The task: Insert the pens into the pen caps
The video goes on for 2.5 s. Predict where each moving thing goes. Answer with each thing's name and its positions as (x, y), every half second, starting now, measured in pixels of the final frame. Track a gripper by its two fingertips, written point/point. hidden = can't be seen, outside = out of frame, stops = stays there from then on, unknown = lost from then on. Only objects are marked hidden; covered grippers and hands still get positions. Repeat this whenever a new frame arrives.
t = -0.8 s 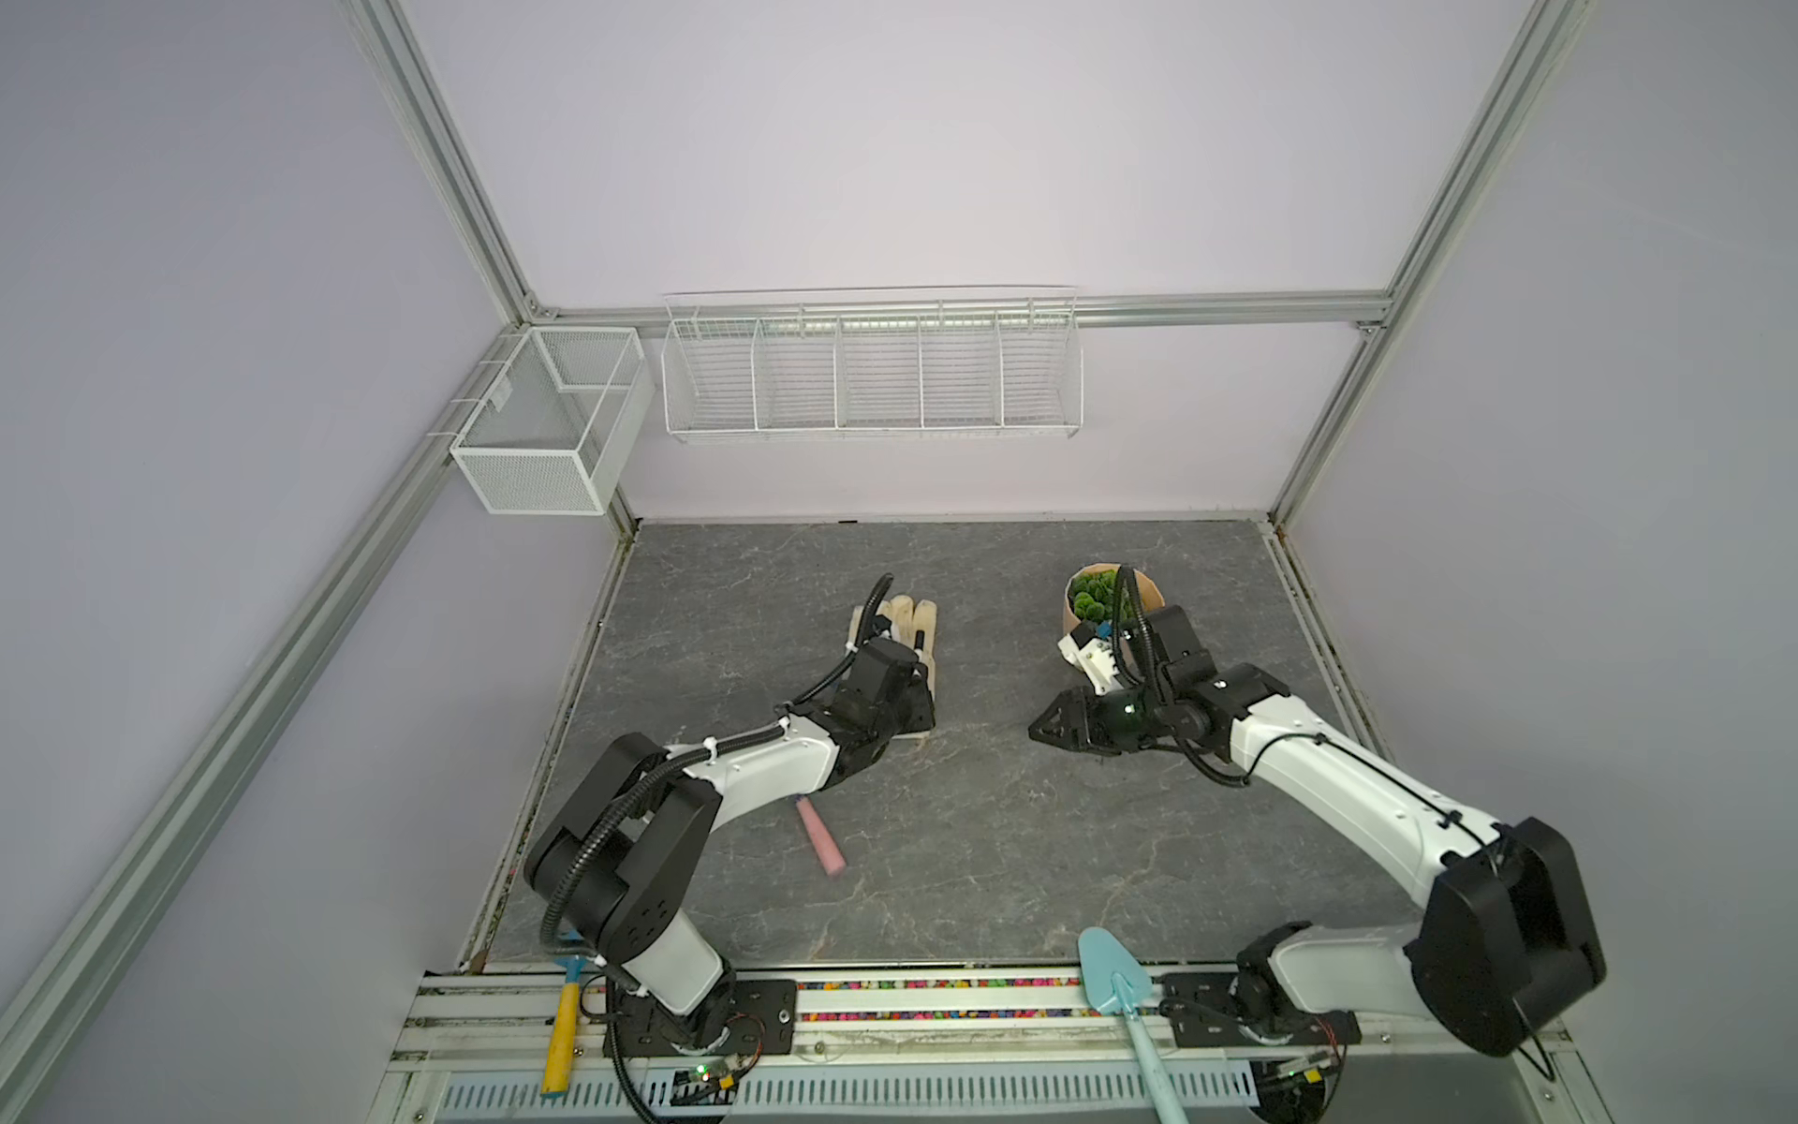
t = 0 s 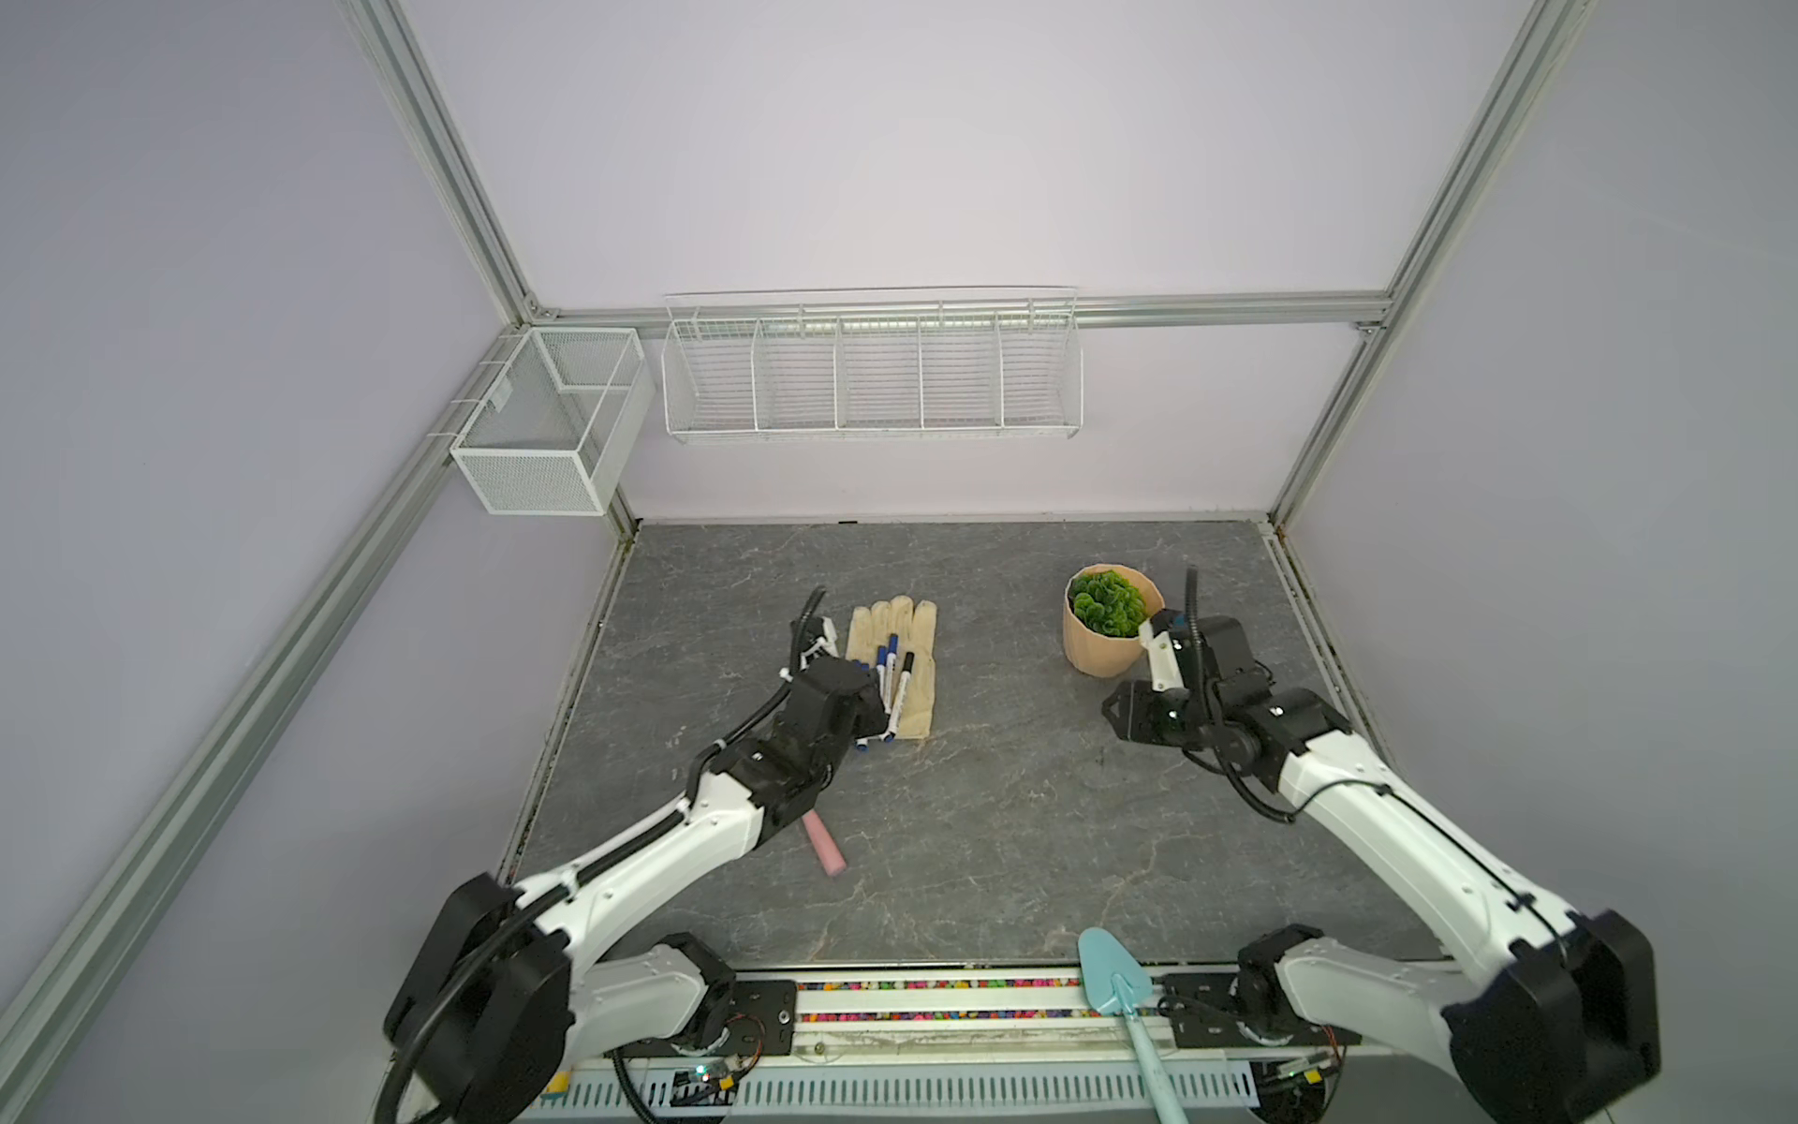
left gripper: (868, 736)/(885, 719) (612, 759)/(629, 742) (626, 738)/(652, 721) (635, 719)/(682, 697) (640, 702)/(718, 671) (643, 691)/(739, 655)
right gripper: (1104, 714)/(1110, 700) (1177, 672)/(1287, 694) (1158, 672)/(1255, 672) (1154, 672)/(1254, 671) (1163, 672)/(1283, 691) (1169, 672)/(1301, 702)

